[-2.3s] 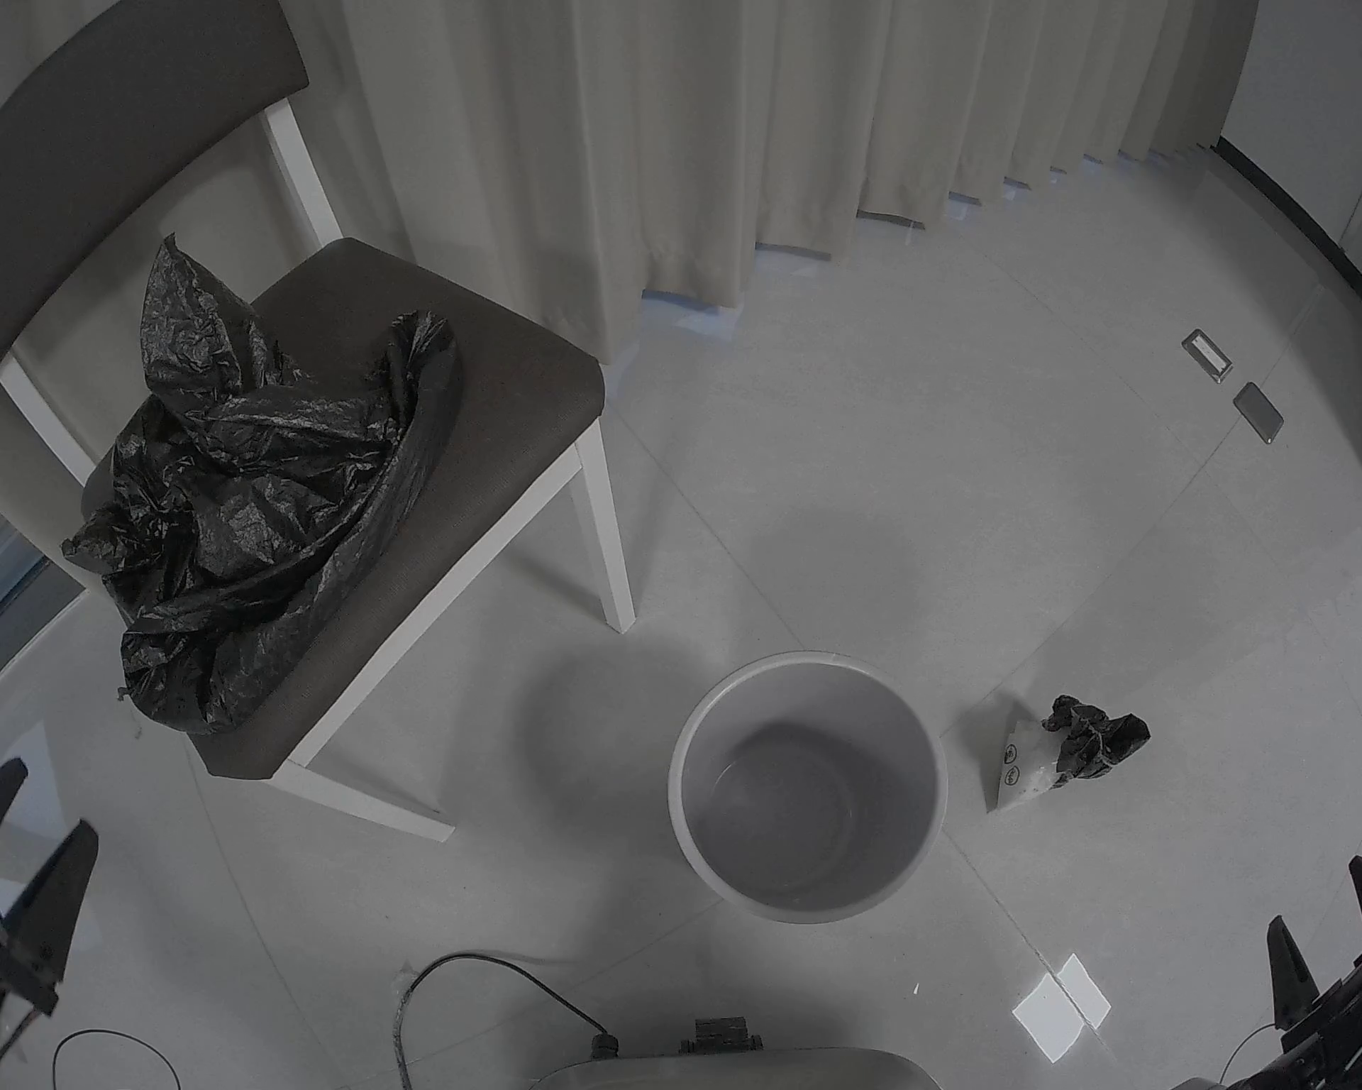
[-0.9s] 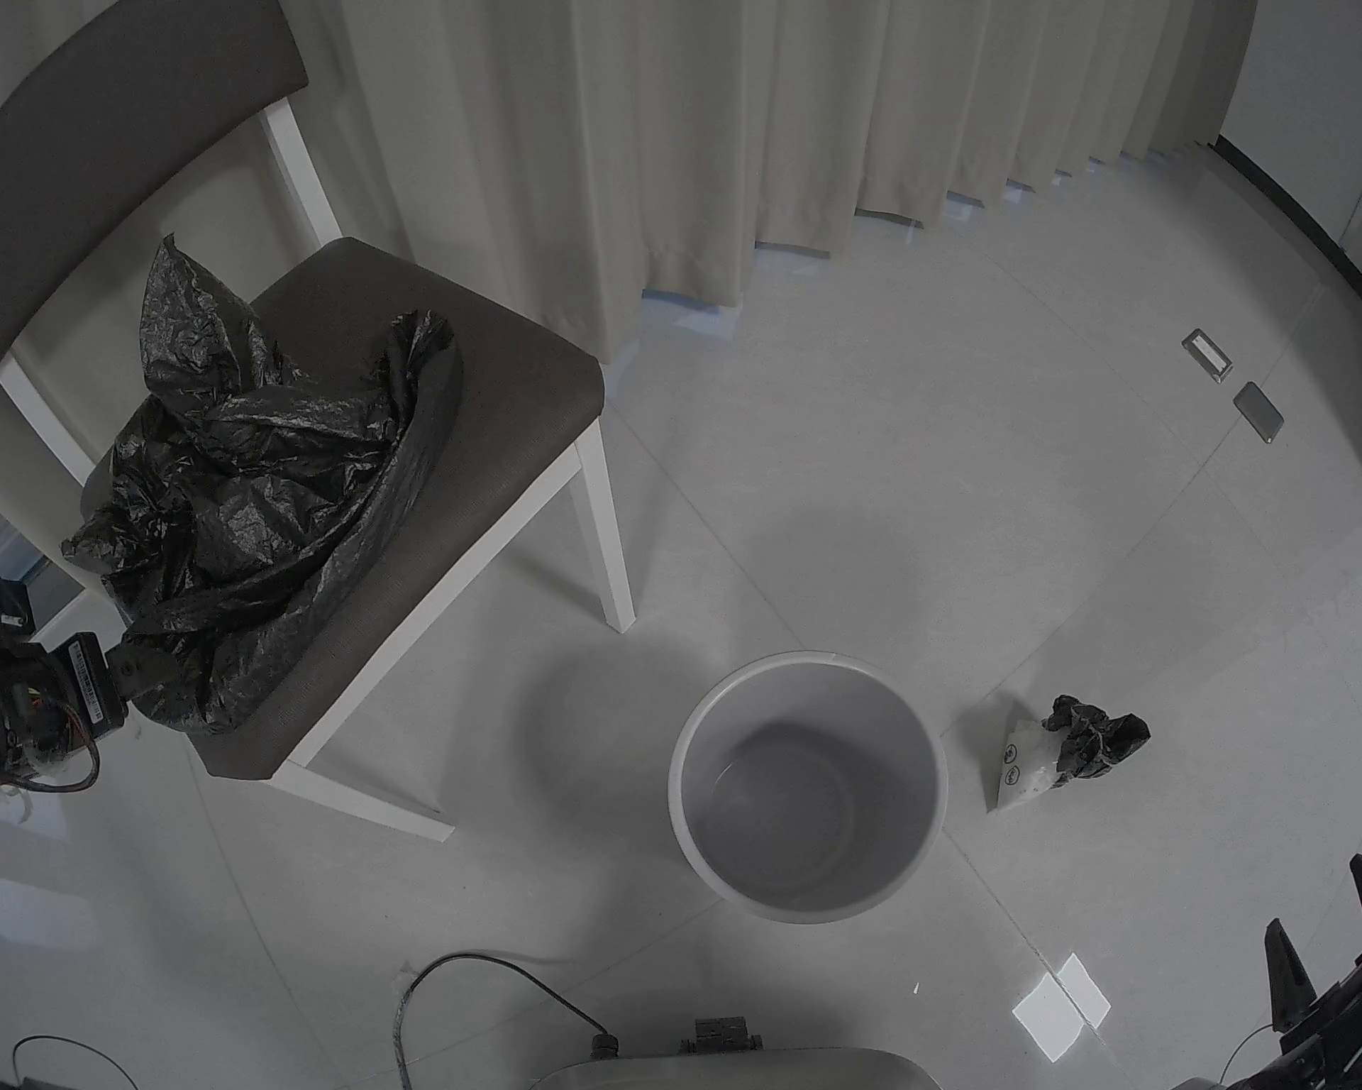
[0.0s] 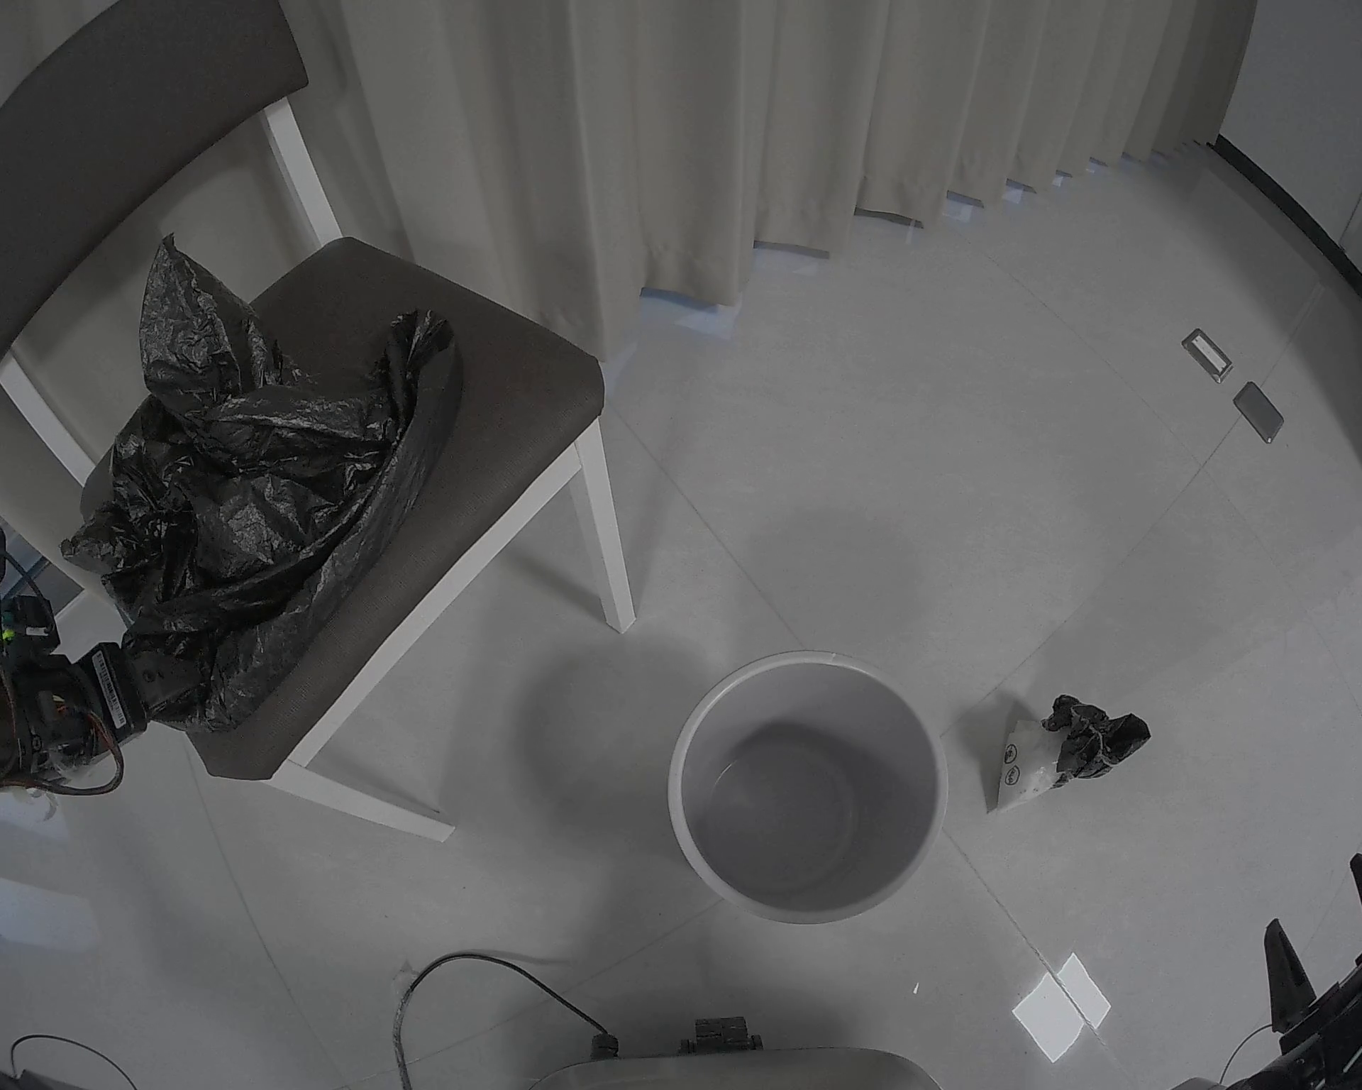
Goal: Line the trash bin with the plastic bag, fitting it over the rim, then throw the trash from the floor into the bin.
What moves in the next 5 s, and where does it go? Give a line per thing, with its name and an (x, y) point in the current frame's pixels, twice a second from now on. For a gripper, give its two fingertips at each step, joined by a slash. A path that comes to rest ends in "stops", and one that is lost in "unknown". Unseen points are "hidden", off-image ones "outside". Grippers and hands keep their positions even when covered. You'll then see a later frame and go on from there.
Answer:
black plastic bag: (260, 494) (266, 490) (261, 485) (267, 492) (326, 496) (412, 401) (498, 306) (531, 274) (550, 260) (566, 260) (582, 260)
robot's left gripper: (111, 735)/(191, 688) (151, 698)/(155, 696) (148, 617)/(152, 617) (88, 483)/(90, 485) (16, 158)/(14, 155) outside outside outside outside outside outside
robot's right gripper: (1278, 918)/(1355, 859) (1278, 918)/(1356, 858) (1262, 933)/(1342, 861) (1297, 846)/(1353, 793) (1185, 696)/(1227, 680) (1051, 619)/(1097, 601) (886, 620)/(946, 580) (728, 609)/(820, 567) (661, 580)/(763, 543) (658, 478)/(763, 457) (643, 476)/(751, 447)

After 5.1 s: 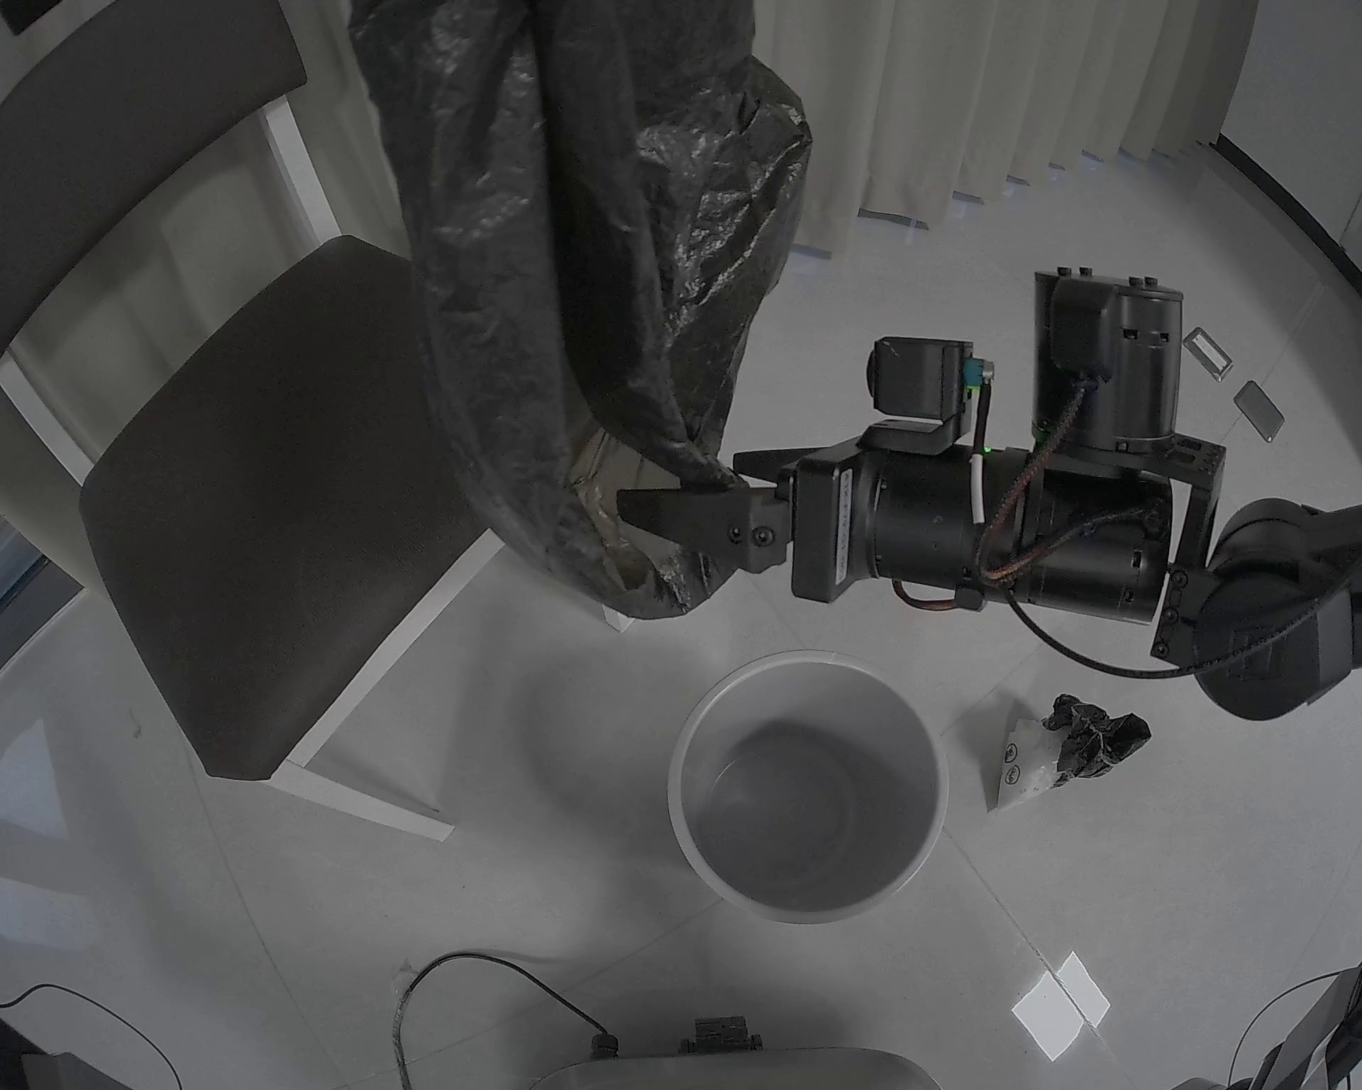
black plastic bag: (585, 260) (604, 240) (619, 213) (645, 264) (864, 634) (858, 774) (866, 816) (884, 791) (902, 766) (916, 770) (931, 773)
robot's left gripper: outside outside outside outside (681, 586)/(694, 594) (688, 800)/(696, 807) (747, 795)/(755, 800) (851, 732)/(857, 734) (857, 658)/(863, 659) (868, 631)/(874, 631) (918, 649)/(923, 648)
robot's right gripper: (643, 476)/(750, 447) (669, 438)/(776, 418) (719, 419)/(744, 414) (797, 589)/(802, 586) (1036, 940)/(1039, 936) (1045, 974)/(1048, 970) (997, 923)/(1001, 920) (1041, 889)/(1044, 887) (1102, 862)/(1105, 859) (1133, 880)/(1136, 877) (1150, 874)/(1152, 870)

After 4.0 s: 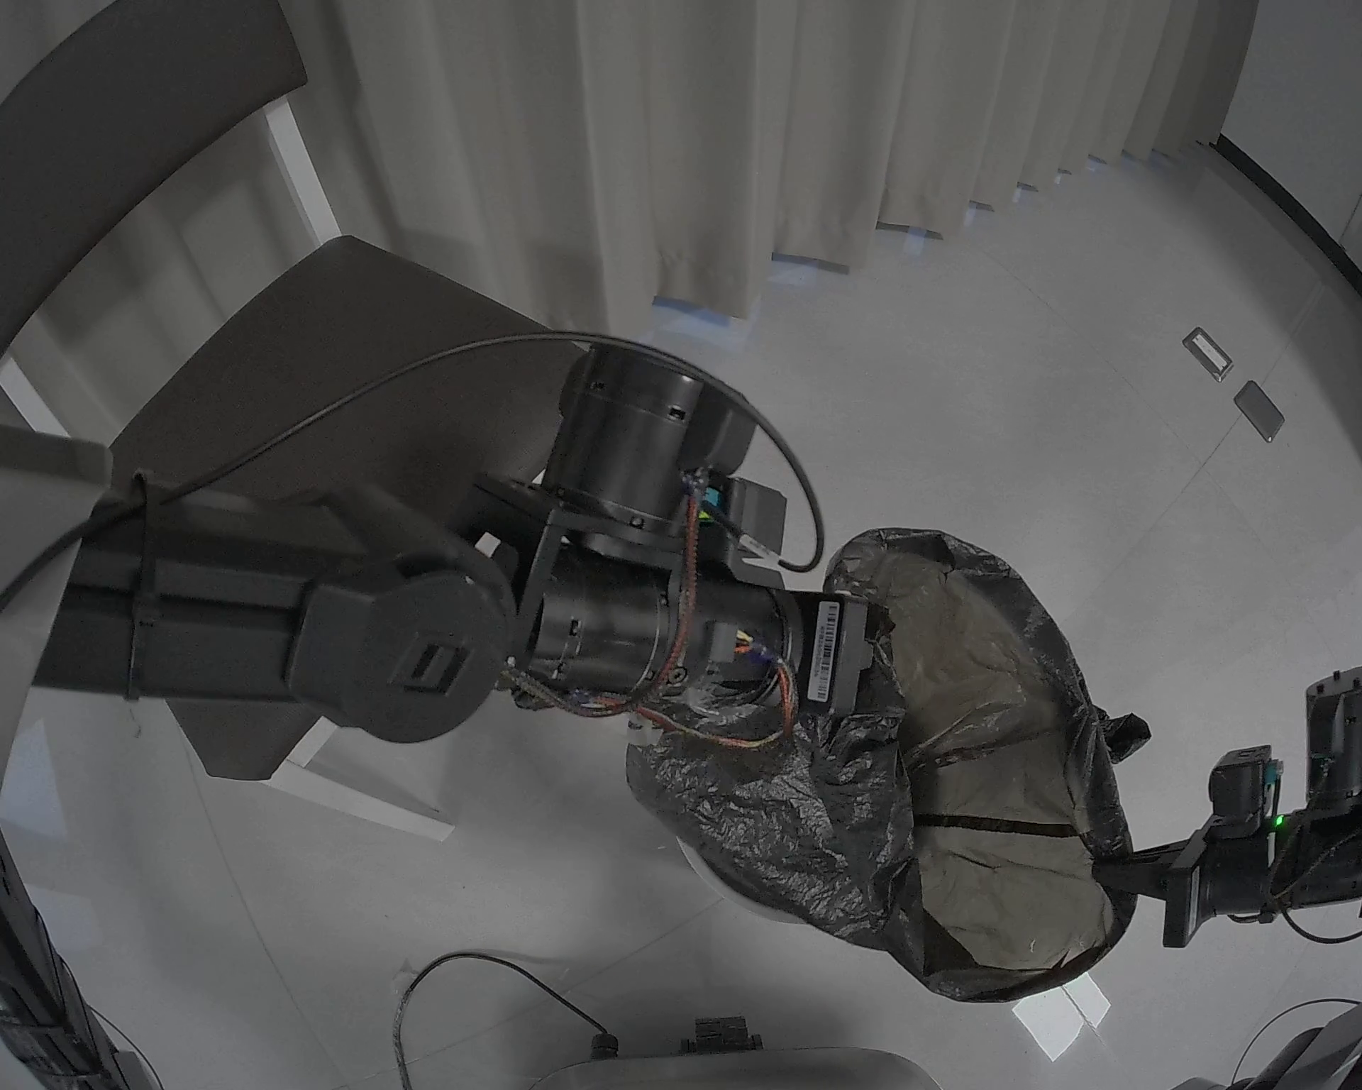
black plastic bag: (902, 766) (916, 770) (931, 773) (945, 777) (933, 766) (912, 758) (889, 758) (867, 750) (848, 731) (835, 729) (826, 738)
robot's left gripper: (857, 658)/(863, 659) (868, 631)/(874, 631) (918, 649)/(923, 648) (843, 664)/(848, 664) (782, 705)/(786, 704) (751, 731)/(754, 731) (784, 738)/(788, 737) (698, 717)/(701, 716) (701, 678)/(705, 678) (741, 689)/(745, 689) (723, 674)/(727, 674)
robot's right gripper: (1102, 862)/(1105, 859) (1133, 880)/(1136, 877) (1150, 874)/(1152, 870) (1157, 891)/(1159, 886) (1164, 846)/(1167, 842) (1131, 757)/(1133, 754) (1064, 732)/(1066, 729) (1014, 697)/(1017, 695) (1006, 651)/(1009, 650) (992, 663)/(995, 662) (977, 668)/(1020, 654)

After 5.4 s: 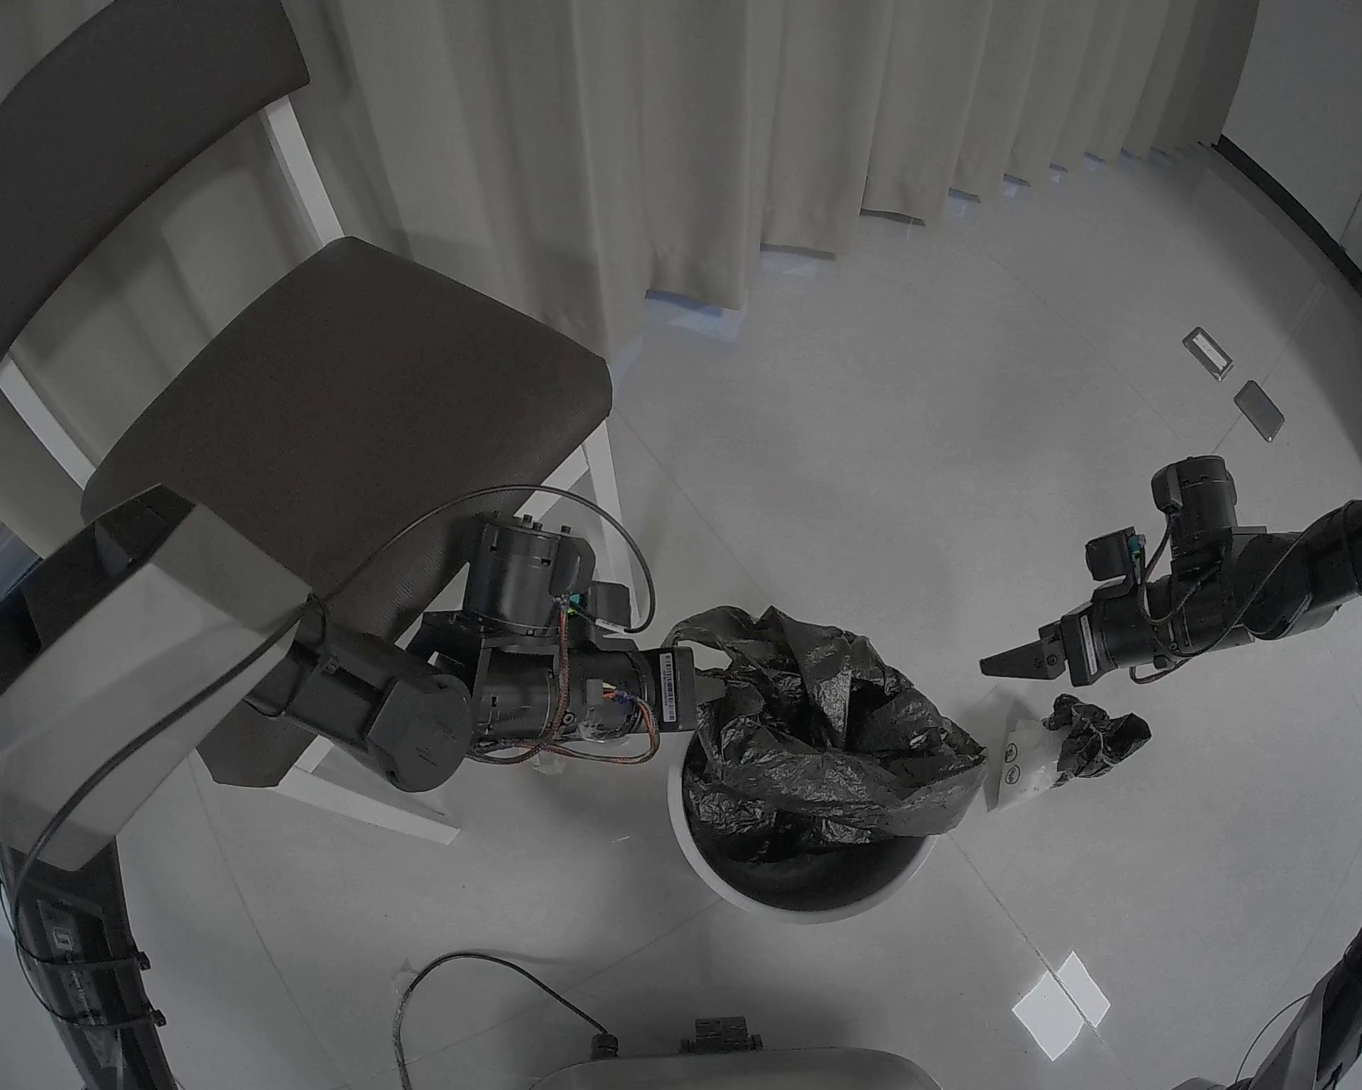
black plastic bag: (819, 745) (816, 750) (813, 756) (811, 764) (811, 766) (808, 772) (804, 778) stops
robot's left gripper: (715, 695)/(719, 695) (713, 688)/(717, 688) (702, 740)/(706, 740) (664, 768)/(742, 776) (635, 705)/(742, 713) (632, 672)/(742, 679) (632, 663)/(743, 670) (630, 658)/(740, 664) (621, 647)/(732, 652) (596, 627)/(704, 628) (592, 633)/(699, 634)
robot's right gripper: (989, 659)/(1043, 629) (901, 775)/(947, 701) (869, 826)/(911, 745) (864, 829)/(906, 748) (865, 829)/(906, 752) (845, 845)/(880, 775) (813, 872)/(814, 868) (777, 909)/(779, 905) (748, 924)/(750, 919) (740, 963)/(762, 873) (806, 865)/(846, 768)

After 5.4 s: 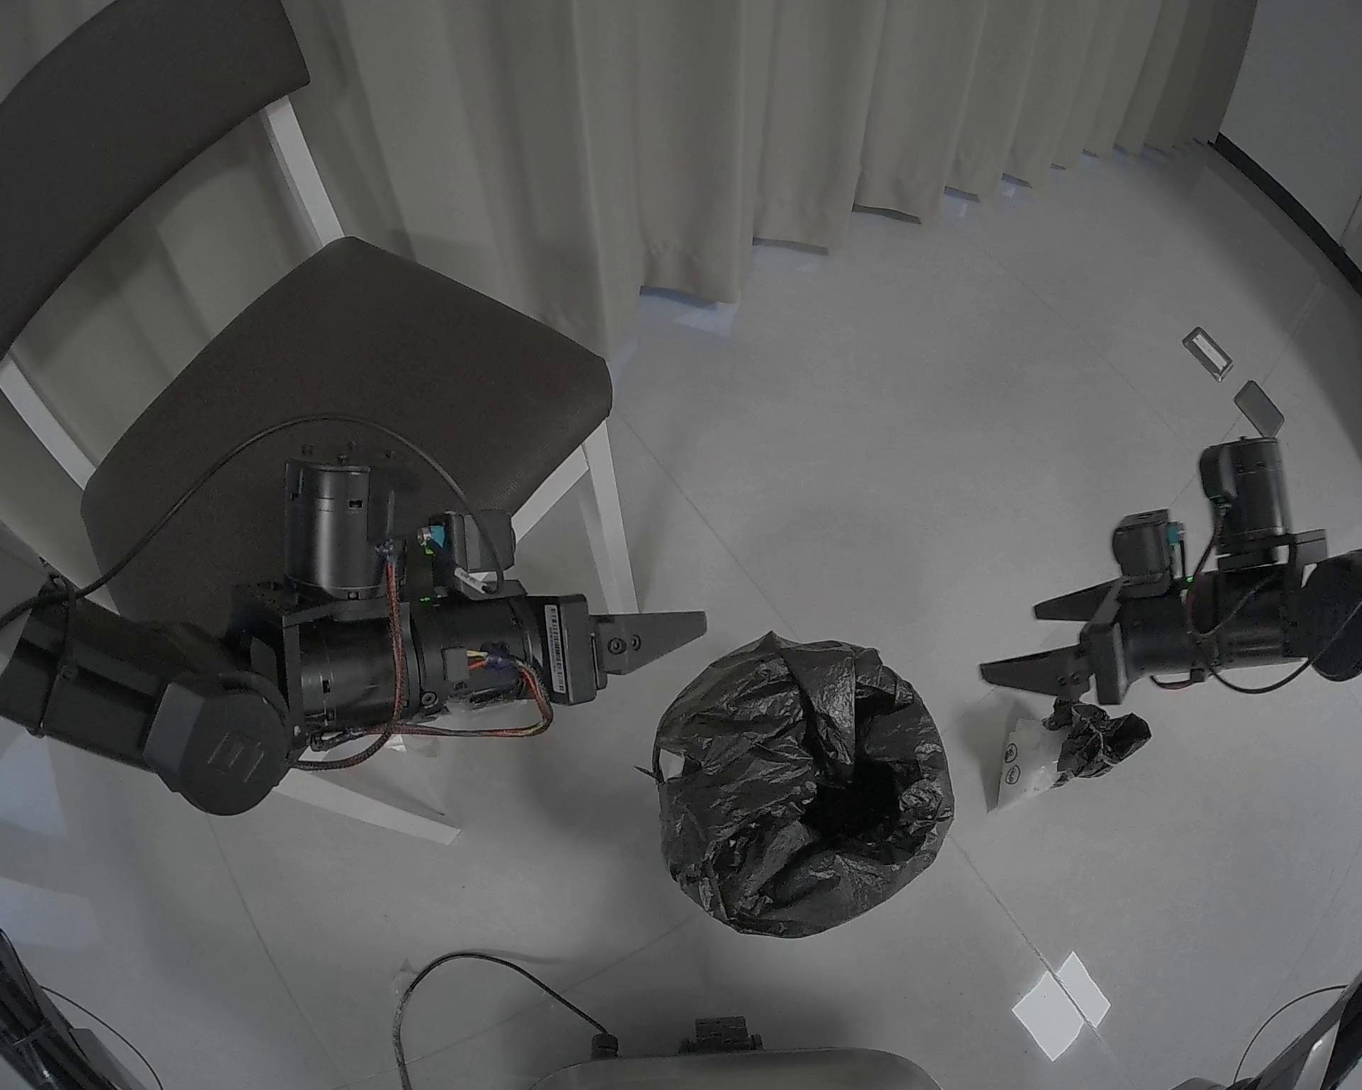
white wrapper with crumpled black plastic: (1062, 747) (1062, 747) (1062, 747) (1062, 747) (1059, 757) (1065, 752) (1095, 706) (1109, 657) (1113, 581) (1080, 594) (1021, 677)
robot's left gripper: (591, 626)/(698, 636) (620, 616)/(733, 645) (644, 603)/(763, 656) (662, 587)/(785, 633) (656, 580)/(780, 610) (651, 587)/(775, 618) (631, 621)/(754, 659) (583, 638)/(703, 680) (576, 645)/(695, 685) (604, 659)/(720, 694) (622, 641)/(739, 674)
robot's right gripper: (1013, 650)/(1064, 602) (1128, 666)/(1179, 639) (1109, 697)/(1162, 675) (1082, 706)/(1133, 684) (1057, 720)/(1082, 710) (1082, 710)/(1083, 710) (1116, 668)/(1118, 667) (1126, 605)/(1128, 605) (1130, 507)/(1132, 506) (1111, 496)/(1113, 494) (1030, 641)/(1032, 637)

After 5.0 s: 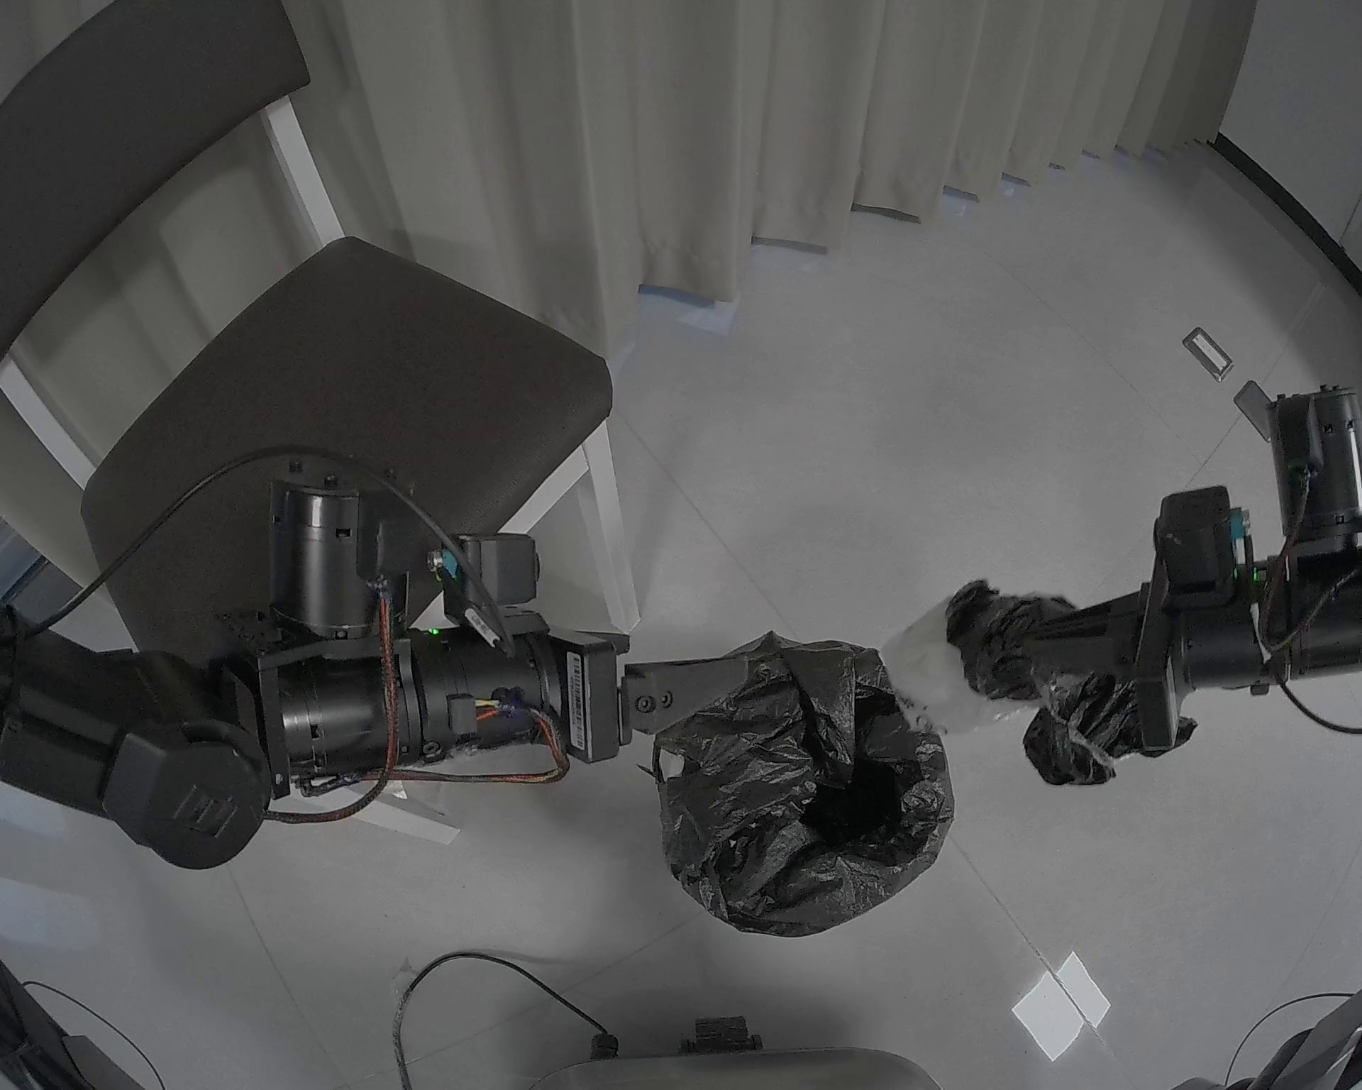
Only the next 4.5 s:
white wrapper with crumpled black plastic: (1021, 677) (902, 760) (821, 783) stops
robot's left gripper: (622, 641)/(739, 674) (625, 574)/(747, 603) (605, 559)/(729, 589) (296, 444)/(391, 446) outside/(2, 676) outside outside/(13, 991) (54, 906)/(152, 963) (62, 913)/(160, 965) (62, 913)/(160, 965)
robot's right gripper: (1030, 641)/(1032, 637) (932, 709)/(955, 650) (952, 672)/(1003, 582) (1211, 538)/(1266, 494) outside (1298, 888)/outside (1302, 880)/outside (1289, 896)/(1355, 853) (1288, 909)/outside (1309, 887)/outside

